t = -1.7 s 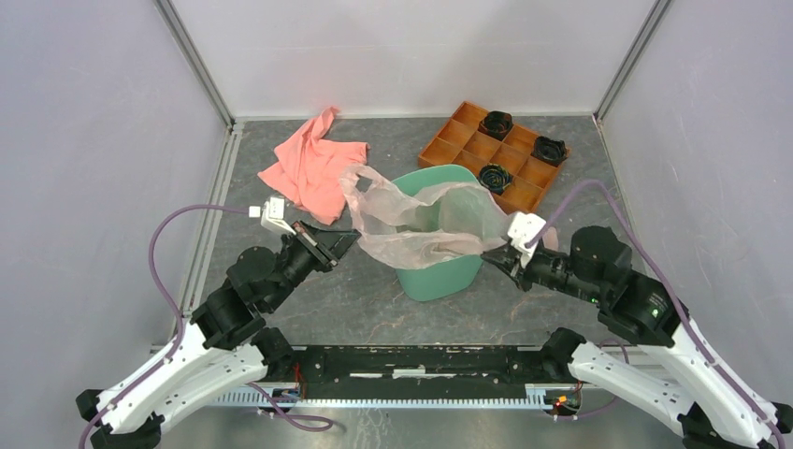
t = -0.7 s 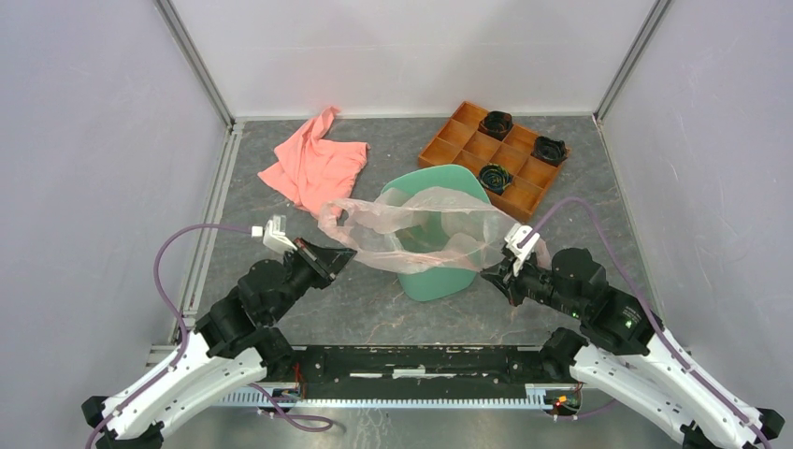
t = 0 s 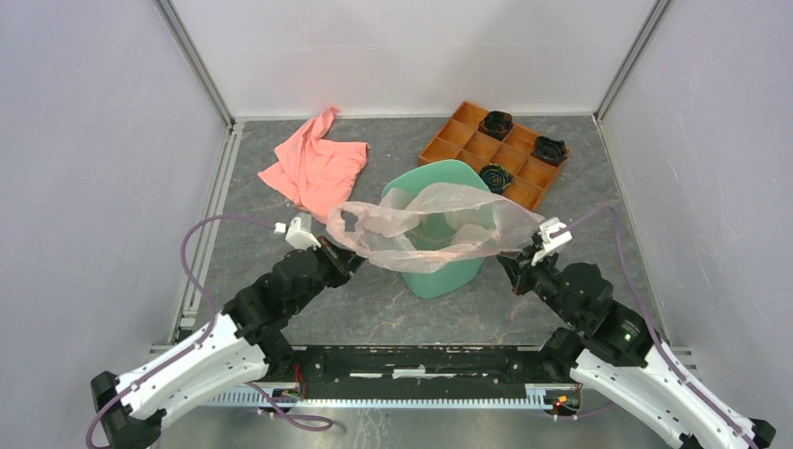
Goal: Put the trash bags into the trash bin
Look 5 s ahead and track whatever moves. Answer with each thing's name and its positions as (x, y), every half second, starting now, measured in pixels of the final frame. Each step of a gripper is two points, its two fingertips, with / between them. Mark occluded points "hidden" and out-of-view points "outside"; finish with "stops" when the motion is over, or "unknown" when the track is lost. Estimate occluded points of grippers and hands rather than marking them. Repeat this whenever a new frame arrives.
robot's left gripper: (364, 253)/(364, 253) (350, 246)/(371, 241) (333, 247)/(356, 248) (354, 232)/(364, 232) (344, 246)/(344, 246) (360, 248)/(361, 247) (297, 241)/(322, 245) (352, 210)/(385, 225) (352, 210)/(373, 217) (361, 213)/(366, 215) (365, 202)/(366, 202)
robot's right gripper: (497, 254)/(497, 254) (496, 259)/(496, 259) (499, 252)/(499, 252) (492, 254)/(492, 254) (500, 281)/(500, 281) (498, 256)/(512, 252) (516, 265)/(541, 245) (504, 220)/(542, 198) (483, 215)/(513, 192) (479, 201)/(497, 186) (490, 180)/(490, 180)

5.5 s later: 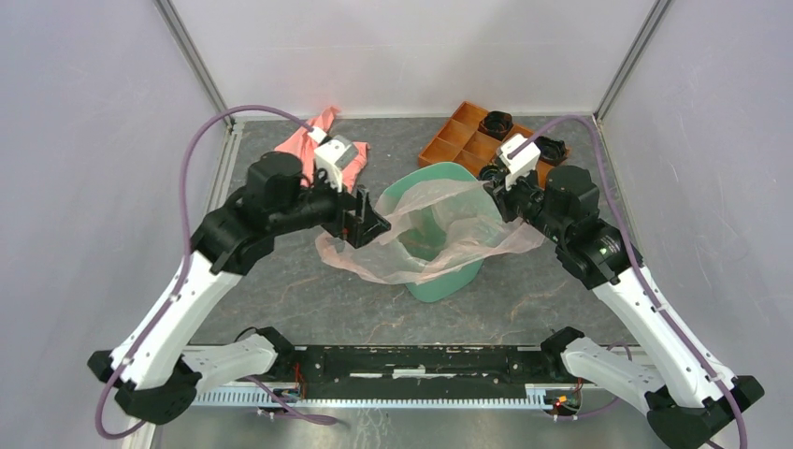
translucent pink trash bag: (431, 233) (432, 232) (434, 220) (436, 211) (435, 215) (437, 217) (436, 219) (434, 221) stops
robot's left gripper: (362, 205)/(389, 224) (373, 213)/(373, 213) (373, 178)/(373, 178) (379, 171)/(379, 171) (361, 198)/(371, 197) (320, 201)/(351, 193) (345, 230)/(357, 226) (364, 256)/(364, 256) (379, 275)/(379, 275) (386, 273)/(386, 273) (365, 269)/(365, 269)
robot's right gripper: (485, 184)/(486, 184) (488, 181)/(489, 181) (483, 175)/(485, 174) (478, 170)/(485, 167) (482, 187)/(506, 177) (518, 176)/(560, 168) (510, 212)/(541, 208) (510, 233)/(510, 233) (490, 257)/(490, 257) (485, 268)/(490, 267) (505, 240)/(532, 240)

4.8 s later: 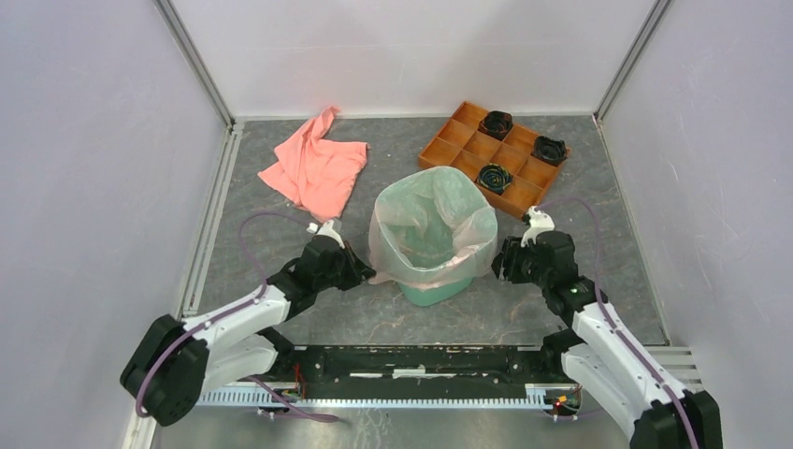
translucent pink trash bag: (434, 227) (434, 227) (434, 227) (433, 227) (430, 221) (427, 211) (428, 207) (430, 212) (430, 214) stops
robot's left gripper: (373, 271)/(373, 271) (360, 271)/(364, 269) (359, 273)/(371, 269) (365, 273)/(378, 269) (367, 271)/(382, 267) (368, 268)/(384, 263) (363, 271)/(379, 266) (367, 262)/(380, 261) (368, 256)/(384, 250) (367, 262)/(382, 257) (367, 262)/(383, 257)
robot's right gripper: (490, 263)/(504, 263) (499, 194)/(526, 182) (435, 236)/(443, 227) (436, 255)/(439, 251) (430, 264)/(433, 260) (431, 277)/(438, 265) (418, 255)/(432, 237) (412, 271)/(424, 256) (407, 259)/(421, 240) (404, 227)/(424, 204) (475, 209)/(496, 199)

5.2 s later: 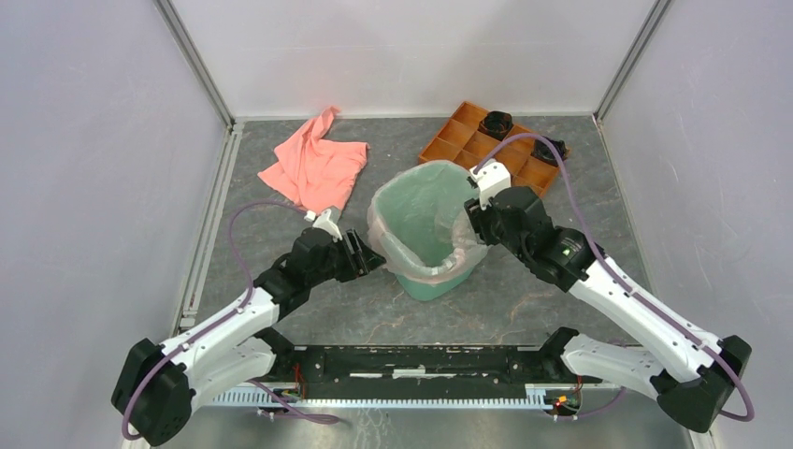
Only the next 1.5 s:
robot's left gripper: (368, 264)/(383, 259) (350, 260)/(372, 253) (304, 220)/(326, 225) (251, 196)/(272, 217)
robot's right gripper: (472, 220)/(487, 211) (474, 216)/(511, 197) (521, 208)/(564, 187) (591, 219)/(638, 196)

